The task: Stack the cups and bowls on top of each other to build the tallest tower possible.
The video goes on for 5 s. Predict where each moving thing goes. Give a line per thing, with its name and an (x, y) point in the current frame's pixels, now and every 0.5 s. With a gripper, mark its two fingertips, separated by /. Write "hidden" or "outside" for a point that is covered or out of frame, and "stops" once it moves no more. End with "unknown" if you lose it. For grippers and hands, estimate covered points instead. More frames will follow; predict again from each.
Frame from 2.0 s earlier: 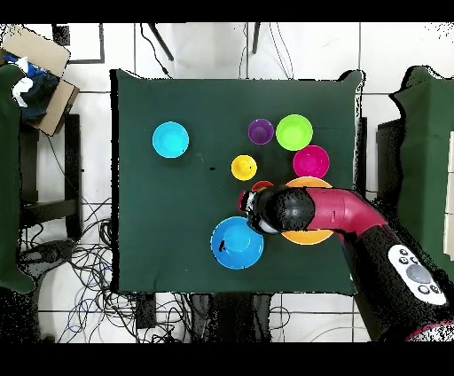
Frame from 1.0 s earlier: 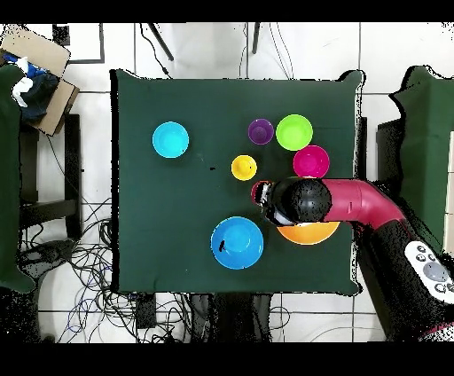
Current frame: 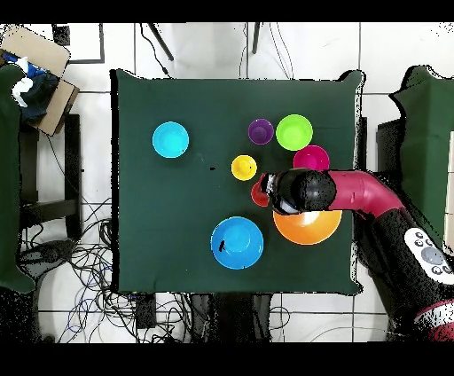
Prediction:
small red cup: (264, 194) (264, 194) (264, 194) (264, 194) (264, 194) (264, 194) (262, 193) (257, 191) stops
gripper: (264, 181)/(277, 185) (266, 182)/(279, 185) (268, 181)/(281, 184) (275, 182)/(288, 186) (287, 188)/(300, 191) (285, 193)/(298, 195) (281, 196)/(293, 198) (274, 199)/(287, 201) (279, 196)/(291, 198) (287, 191)/(300, 193) (281, 188)/(294, 191)

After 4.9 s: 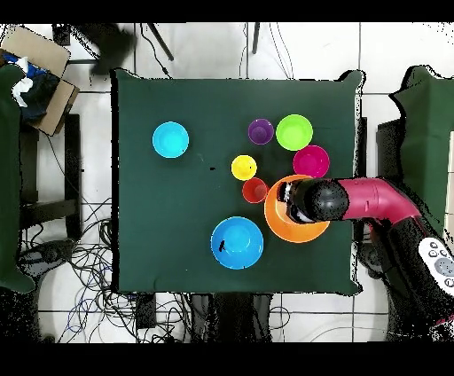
large orange bowl: (299, 209) (299, 209) (299, 209) (298, 208) (296, 205) (297, 199) (300, 195) (303, 196) (302, 192) (298, 191) (292, 196)
small red cup: (255, 191) (254, 192) (254, 192) (253, 192) (243, 192) (238, 193) (236, 194) stops
pink cup: (311, 162) (311, 162) (311, 162) (311, 162) (312, 162) (320, 153) stops
gripper: (284, 189)/(297, 191) (270, 184)/(283, 186) (266, 179)/(279, 181) (267, 177)/(280, 179) (262, 178)/(274, 180) (265, 179)/(270, 180) (266, 179)/(270, 180) (272, 180)/(273, 180) (278, 181)/(278, 181) (272, 186)/(272, 186) (268, 192)/(268, 192)

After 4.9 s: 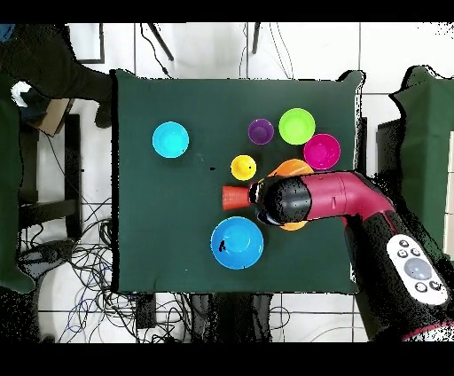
large orange bowl: (292, 194) (290, 201) (287, 212) (281, 221) (267, 227) (254, 234) (253, 241) (258, 246) (260, 252) (254, 256) (242, 254)
gripper: (268, 191)/(268, 191) (268, 198)/(268, 198) (266, 207)/(266, 207) (257, 215)/(257, 215) (239, 224)/(239, 224) (223, 233)/(223, 233) (222, 238)/(222, 238) (230, 244)/(230, 244) (230, 251)/(230, 251) (225, 254)/(225, 254) (212, 257)/(212, 257)

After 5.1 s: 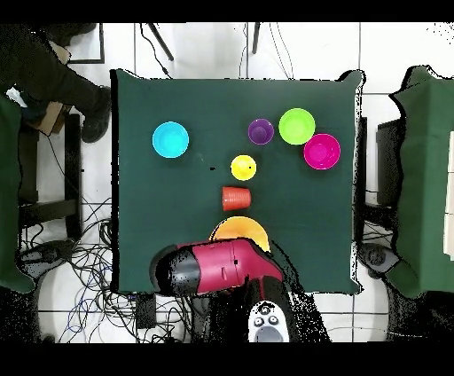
gripper: (209, 256)/(209, 256) (207, 247)/(207, 247) (208, 242)/(208, 242) (211, 242)/(212, 243) (205, 242)/(219, 245) (204, 240)/(217, 244) (197, 229)/(211, 234) (196, 224)/(210, 230) (197, 216)/(211, 221) (201, 198)/(215, 204) (200, 185)/(214, 190)

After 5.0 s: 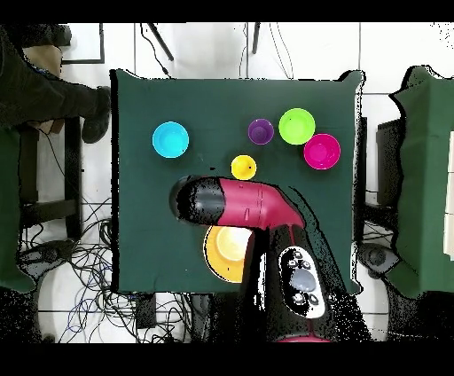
gripper: (200, 185)/(214, 190) (197, 181)/(211, 186) (209, 178)/(222, 183) (219, 180)/(232, 184) (218, 179)/(231, 183) (218, 170)/(231, 174) (218, 163)/(231, 167) (213, 163)/(226, 167) (214, 154)/(227, 158) stops

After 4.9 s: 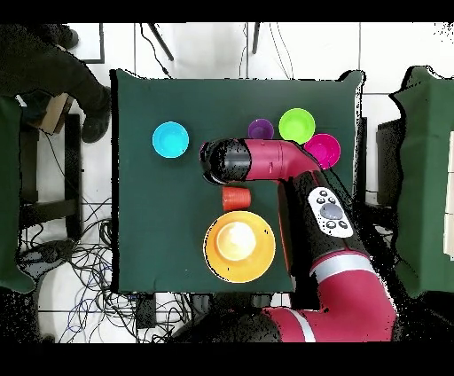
gripper: (213, 151)/(227, 155) (213, 151)/(227, 155) (214, 152)/(227, 156) (216, 143)/(230, 147) (222, 136)/(235, 140) (229, 138)/(242, 143) (229, 139)/(243, 143) (228, 143)/(242, 147) (228, 147)/(242, 150) (229, 147)/(242, 150) (225, 153)/(238, 156)

